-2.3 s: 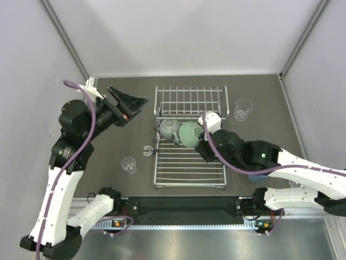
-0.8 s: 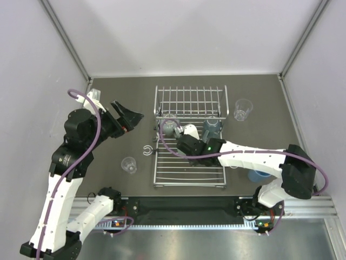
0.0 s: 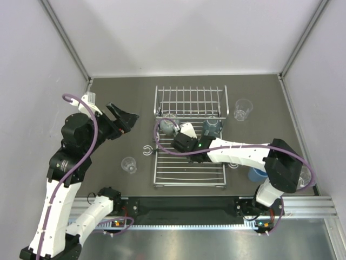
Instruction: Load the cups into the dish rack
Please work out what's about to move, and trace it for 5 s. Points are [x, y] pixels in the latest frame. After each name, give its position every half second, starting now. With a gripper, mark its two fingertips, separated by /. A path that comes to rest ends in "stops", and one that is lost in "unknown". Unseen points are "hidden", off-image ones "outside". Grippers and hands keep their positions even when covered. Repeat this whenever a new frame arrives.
small clear glass: [129, 165] [129, 165] [129, 165] [129, 165] [128, 165] [127, 166] [124, 161] [127, 137] [154, 121] [180, 135] [185, 139]
robot's left gripper: [124, 122]/[138, 115] [125, 123]/[138, 116] [121, 130]/[134, 123] [121, 146]/[127, 142] [124, 159]/[132, 152] [127, 163]/[132, 158] [130, 161]/[130, 161] [123, 131]/[123, 131] [152, 116]/[152, 116] [173, 138]/[173, 138] [176, 140]/[176, 140]
robot's right gripper: [193, 155]/[195, 154] [192, 154]/[198, 151] [189, 155]/[200, 150] [188, 157]/[201, 150] [189, 159]/[202, 152] [186, 161]/[201, 153] [190, 157]/[208, 148] [193, 159]/[208, 149] [192, 162]/[204, 150] [197, 159]/[204, 146] [202, 156]/[204, 143]

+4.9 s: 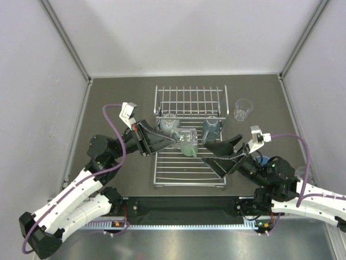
small clear glass: [184, 138] [188, 144] [191, 147] [191, 148] [203, 147] hidden hidden hidden hidden [211, 153] [211, 153]
robot's left gripper: [176, 140]/[176, 140] [179, 145]/[179, 145] [182, 148]/[182, 148] [182, 148]/[180, 153] [167, 149]/[174, 150] stops
robot's right gripper: [202, 157]/[204, 144] [194, 152]/[197, 141] [196, 146]/[197, 140] [196, 148]/[199, 143] [203, 147]/[211, 145] [207, 149]/[217, 147] [207, 148]/[217, 147] [206, 148]/[216, 147] [204, 148]/[222, 146] [213, 142]/[227, 139] [233, 122]/[251, 126]

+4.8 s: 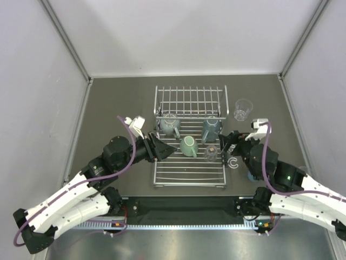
large clear glass: [243, 109] [243, 109] [243, 109] [243, 109] [245, 108] [245, 107] [243, 108] [245, 107] [250, 106] [241, 117] [235, 128]
robot's left gripper: [169, 148]/[176, 148] [168, 149]/[175, 149] [168, 150]/[175, 150] [168, 149]/[175, 149] [167, 150]/[175, 151] [168, 151]/[176, 152] [167, 151]/[176, 152] [168, 152]/[177, 152] [172, 152]/[181, 153] [193, 147]/[196, 146] [207, 141]/[202, 143]
robot's right gripper: [220, 134]/[237, 133] [248, 114]/[265, 122] [247, 113]/[259, 121] [242, 111]/[253, 119] [244, 109]/[254, 116] [246, 102]/[258, 111] [247, 109]/[252, 113] [254, 111]/[254, 111] [261, 107]/[261, 108] [252, 111]/[253, 111] [245, 119]/[245, 119]

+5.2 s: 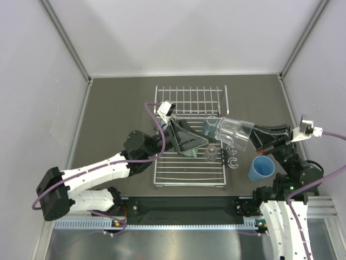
large clear glass: [235, 133] [237, 139] [237, 137] [236, 137] [235, 138] [234, 138] [220, 141] [198, 145] [181, 153] [172, 155] [170, 153]
robot's left gripper: [213, 139]/[208, 140] [221, 138]/[216, 139] [226, 135]/[221, 136] [229, 132]/[226, 132] [230, 132]/[229, 131] [229, 133]/[229, 132] [210, 129]/[215, 131] [185, 141]/[197, 144] [169, 147]/[184, 150] [162, 150]/[177, 153] [162, 149]/[177, 153]
robot's right gripper: [244, 123]/[244, 123] [247, 127]/[247, 127] [247, 127]/[247, 126] [246, 126]/[246, 126] [245, 128]/[245, 127] [242, 131]/[245, 126] [237, 133]/[249, 121] [250, 122]/[266, 121] [251, 122]/[267, 124] stops

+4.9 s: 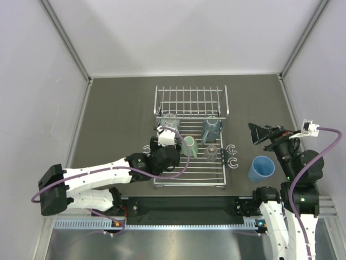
blue plastic cup: [261, 168] [261, 168] [261, 168] [261, 168] [261, 168] [261, 168] [261, 168] [261, 168] [261, 168] [260, 167] [257, 151]
robot's left gripper: [162, 149]/[177, 152] [162, 148]/[177, 152] [162, 145]/[177, 149] [163, 145]/[177, 149] [161, 145]/[179, 149] [160, 145]/[178, 149] [147, 145]/[164, 149] [148, 146]/[165, 151] [144, 146]/[161, 151] [144, 145]/[161, 150] [150, 143]/[167, 147]
robot's right gripper: [251, 122]/[266, 125] [250, 122]/[265, 126] [249, 122]/[264, 126] [247, 122]/[262, 126] [245, 124]/[260, 128] [252, 121]/[268, 130] [267, 138]/[284, 153] [275, 153]/[289, 167] [267, 163]/[278, 176] [267, 170]/[270, 173] [268, 157]/[268, 157]

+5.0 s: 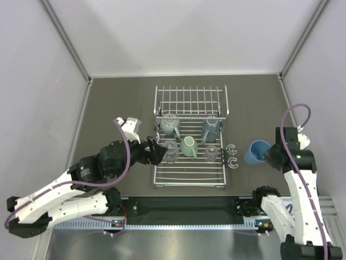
blue plastic cup: [258, 152] [249, 119] [238, 130] [232, 139] [234, 137] [234, 133] [236, 133] [230, 135] [204, 142] [188, 151] [190, 160]
robot's left gripper: [150, 143]/[166, 148] [158, 137]/[173, 138] [173, 132]/[178, 125] [196, 126]/[194, 122] [208, 126]/[204, 125] [213, 125]/[209, 126] [222, 122]/[220, 123] [217, 123]/[219, 125] [186, 124]/[196, 127] [175, 144]/[188, 147] [182, 152]/[195, 156]
robot's right gripper: [267, 159]/[267, 159] [262, 122]/[262, 122] [246, 120]/[246, 120] [247, 130]/[247, 130] [247, 130]/[247, 129] [246, 127]/[246, 127] [247, 126]/[247, 126] [244, 128]/[249, 121] [243, 123]/[257, 120] [245, 124]/[260, 125] [249, 123]/[266, 126]

